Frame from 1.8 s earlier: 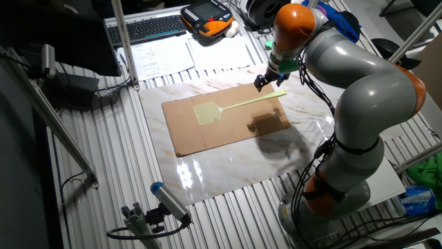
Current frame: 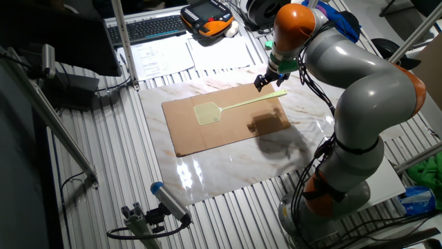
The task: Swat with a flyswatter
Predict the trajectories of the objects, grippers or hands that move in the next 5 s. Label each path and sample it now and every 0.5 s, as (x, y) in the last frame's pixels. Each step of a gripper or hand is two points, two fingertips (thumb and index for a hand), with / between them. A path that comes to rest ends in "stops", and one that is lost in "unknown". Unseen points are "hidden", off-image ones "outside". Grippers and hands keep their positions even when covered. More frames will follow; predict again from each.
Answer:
human hand on the left: outside outside outside outside (399, 46)/(394, 48) (387, 47)/(380, 49) (377, 48)/(370, 49) stops
human hand on the right: outside outside outside outside (410, 71)/(408, 75) outside outside outside (383, 50)/(383, 56) (378, 51)/(381, 57) (378, 48)/(378, 53)
gripper: (259, 90)/(277, 85) (259, 90)/(277, 85) (259, 90)/(277, 85) (261, 89)/(275, 87) (266, 89)/(271, 89) (268, 89)/(268, 89) (267, 90)/(267, 90) (266, 90)/(268, 90) (267, 89)/(269, 89) (271, 87)/(273, 87) (271, 86)/(273, 87)

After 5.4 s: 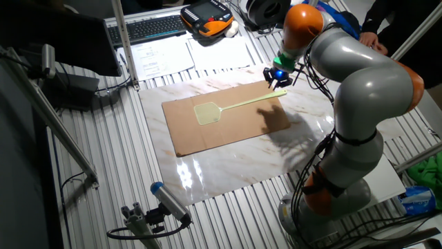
human hand on the left: (377, 47)/(369, 48) (375, 46)/(367, 49) (373, 45)/(366, 50) (373, 45)/(366, 50) (374, 45)/(367, 50) (374, 44)/(367, 49) (374, 43)/(367, 48) (368, 42)/(361, 46) (354, 39)/(347, 41) outside outside
human hand on the right: (377, 46)/(376, 50) (376, 43)/(374, 50) (375, 41)/(372, 49) (376, 41)/(372, 48) (376, 40)/(374, 47) (378, 35)/(375, 42) (378, 35)/(375, 41) (378, 33)/(374, 40) (377, 27)/(371, 37) outside outside

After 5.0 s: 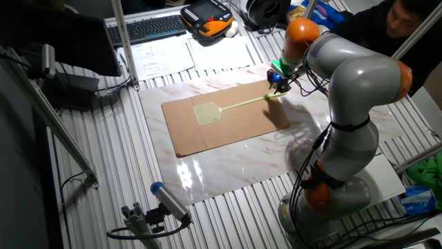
light green flyswatter: (233, 107) (236, 105) (252, 100) (274, 94) stops
brown cardboard sheet: (225, 117) (227, 116) (244, 110) (265, 104) stops

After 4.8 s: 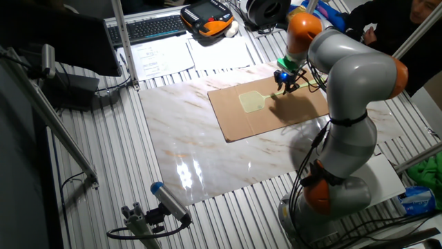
gripper: (279, 90)/(283, 93) (279, 89)/(284, 93) (284, 83)/(289, 87) (290, 80)/(297, 86) (298, 81)/(304, 87) (298, 81)/(304, 88) (296, 81)/(302, 88) (297, 82)/(302, 88) (297, 84)/(301, 88) stops

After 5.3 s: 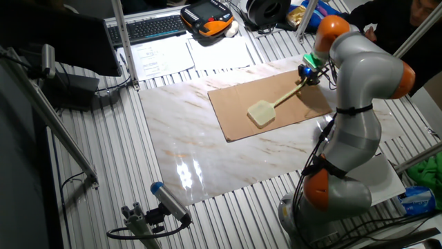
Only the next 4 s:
light green flyswatter: (282, 99) (282, 97) (282, 95) (282, 95) (281, 96) (280, 95) (287, 91) stops
gripper: (300, 83)/(302, 85) (302, 81)/(304, 83) (302, 81)/(304, 83) (302, 81)/(304, 83) (302, 81)/(303, 83) (302, 81)/(303, 83) (306, 77)/(308, 78) (313, 74)/(315, 76) (311, 75)/(313, 77)

